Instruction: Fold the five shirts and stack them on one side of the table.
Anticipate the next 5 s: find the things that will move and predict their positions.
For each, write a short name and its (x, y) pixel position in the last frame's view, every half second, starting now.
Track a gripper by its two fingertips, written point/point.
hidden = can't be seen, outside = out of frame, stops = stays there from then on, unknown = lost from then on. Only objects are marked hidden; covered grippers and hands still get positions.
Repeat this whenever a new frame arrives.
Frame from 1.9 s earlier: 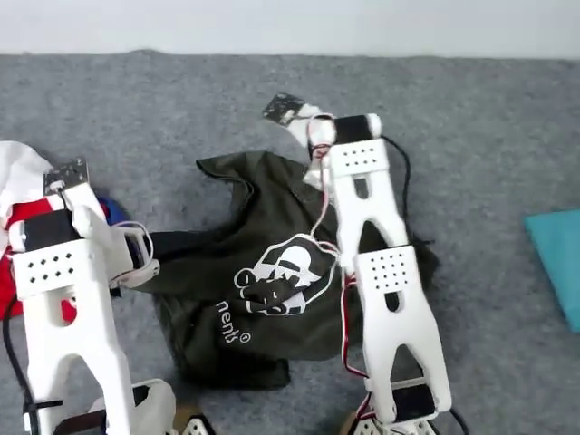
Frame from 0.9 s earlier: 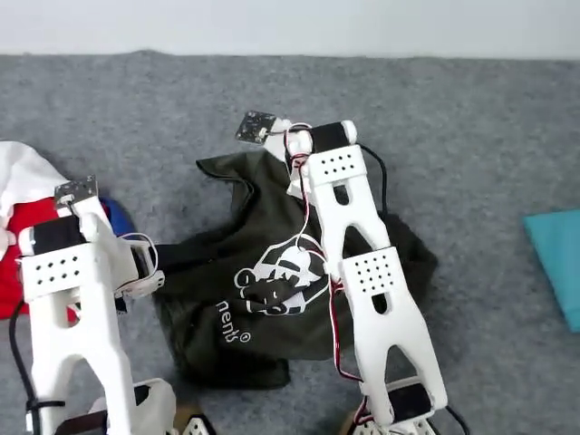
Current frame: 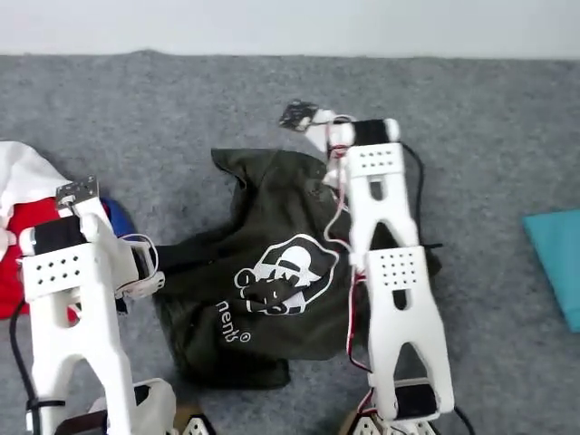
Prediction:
dark green printed T-shirt: (285, 272) (285, 272) (285, 272) (285, 272) (285, 271) (285, 271) (285, 271) (285, 271) (285, 271) (297, 256) (306, 251)
right gripper: (367, 221)/(372, 217) (414, 216)/(420, 212) (384, 218)/(390, 214) (354, 219)/(360, 215) (377, 217)/(383, 213) (393, 214)/(400, 207) (379, 218)/(390, 208) (343, 234)/(353, 226) (350, 230)/(353, 227) (408, 210)/(411, 208) (426, 220)/(430, 217)

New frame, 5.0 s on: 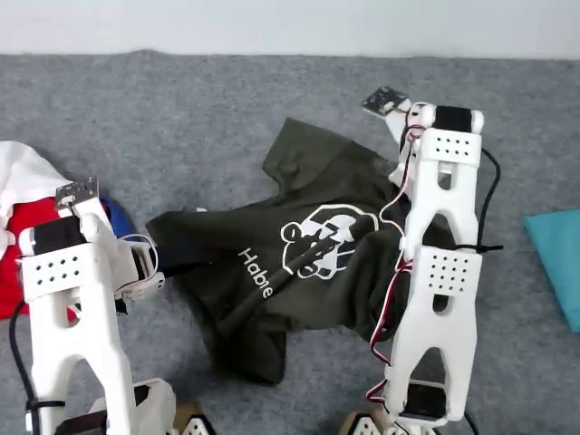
dark green printed T-shirt: (306, 251) (310, 246) (339, 247) (340, 248) (341, 248) (341, 248) (341, 248) (339, 248) (336, 248) (329, 243) (322, 236)
left gripper: (215, 262)/(215, 258) (215, 262)/(215, 258) (215, 262)/(215, 258) (214, 250)/(213, 245) (250, 239)/(250, 233) (278, 224)/(279, 218) (284, 207)/(286, 200) (281, 202)/(283, 196) (275, 200)/(277, 195) (271, 178)/(272, 172) (267, 150)/(268, 145)
right gripper: (426, 220)/(430, 217) (437, 189)/(440, 187) (483, 208)/(487, 205) (475, 209)/(481, 205) (465, 231)/(475, 223) (495, 254)/(507, 243) (554, 267)/(566, 256) (538, 286)/(548, 276) (503, 305)/(511, 298) (497, 309)/(504, 302) (497, 309)/(504, 302)

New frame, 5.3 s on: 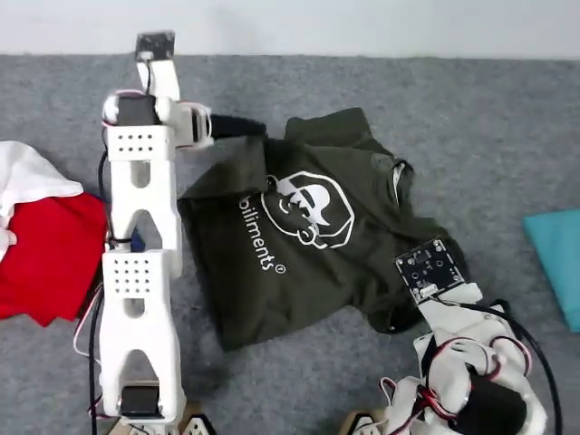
left gripper: (265, 134)/(266, 128) (236, 102)/(236, 96) (244, 134)/(245, 127) (275, 231)/(277, 226) (298, 285)/(300, 281) (321, 301)/(323, 297) (340, 277)/(343, 273) (331, 288)/(335, 284) (318, 292)/(321, 288) (305, 292)/(308, 288) (293, 292)/(296, 288)
right gripper: (497, 309)/(504, 302) (497, 309)/(504, 302) (497, 309)/(504, 302) (492, 311)/(500, 304) (489, 313)/(497, 306) (489, 311)/(497, 305) (490, 307)/(497, 300) (492, 297)/(499, 291) (486, 289)/(493, 282) (478, 281)/(486, 274) (470, 275)/(478, 268)

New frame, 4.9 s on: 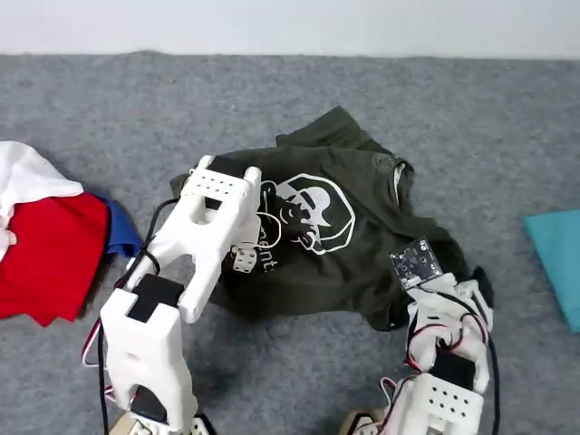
left gripper: (295, 292)/(297, 288) (288, 293)/(290, 289) (283, 290)/(285, 286) (282, 289)/(285, 285) (282, 289)/(285, 285) (282, 289)/(285, 285) (282, 289)/(285, 285) (282, 289)/(285, 285) (282, 289)/(285, 285) (282, 289)/(285, 285) (275, 289)/(278, 285)
right gripper: (472, 275)/(480, 267) (462, 275)/(470, 270) (464, 286)/(472, 280) (472, 285)/(481, 279) (481, 282)/(492, 275) (477, 275)/(488, 268) (464, 266)/(475, 259) (463, 275)/(474, 268) (461, 287)/(469, 280) (462, 290)/(467, 285) (458, 287)/(462, 283)

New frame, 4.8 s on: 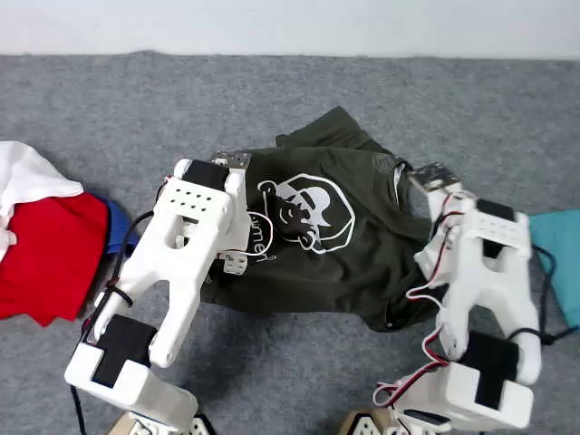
dark green printed T-shirt: (316, 226) (320, 226) (323, 226) (320, 224) (315, 221) (306, 213) (300, 207) (297, 202) (286, 197) (262, 189) (256, 186)
left gripper: (282, 289)/(285, 285) (264, 289)/(267, 285) (247, 289)/(250, 285) (231, 276)/(233, 273) (249, 247)/(252, 244) (234, 203)/(236, 200) (220, 189)/(222, 186) (217, 185)/(220, 182) (195, 175)/(198, 171) (155, 166)/(158, 163) (141, 155)/(144, 151)
right gripper: (464, 290)/(468, 286) (450, 282)/(453, 278) (436, 274)/(438, 269) (407, 269)/(408, 264) (383, 227)/(383, 222) (367, 191)/(367, 187) (345, 165)/(343, 160) (329, 144)/(327, 139) (369, 172)/(372, 167) (395, 200)/(400, 195) (390, 214)/(396, 210)

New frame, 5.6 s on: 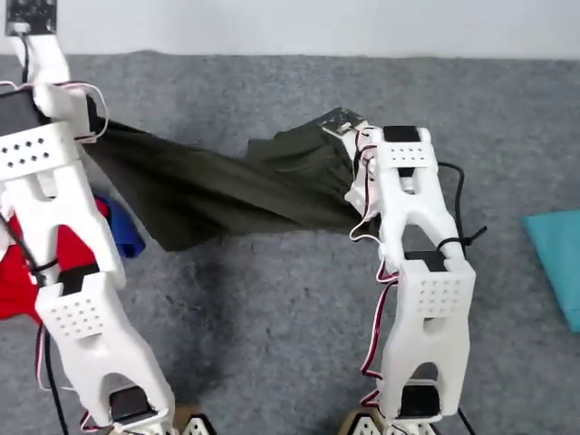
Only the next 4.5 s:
dark green printed T-shirt: (247, 182) (252, 186) (278, 199) (283, 199) (285, 199) (286, 199) (287, 197) (286, 197) (288, 203) (309, 248)
left gripper: (124, 141)/(127, 138) (123, 156)/(127, 151) (131, 183)/(135, 178) (168, 246)/(174, 239) (204, 288)/(210, 280) (209, 278)/(215, 273) (207, 256)/(212, 253) (197, 254)/(202, 251) (183, 259)/(188, 257) (178, 303)/(182, 301)
right gripper: (384, 232)/(390, 228) (400, 233)/(405, 229) (426, 238)/(431, 234) (435, 233)/(440, 229) (425, 228)/(431, 224) (422, 234)/(427, 230) (416, 235)/(421, 231) (404, 239)/(408, 236) (396, 254)/(401, 251) (437, 296)/(442, 294)

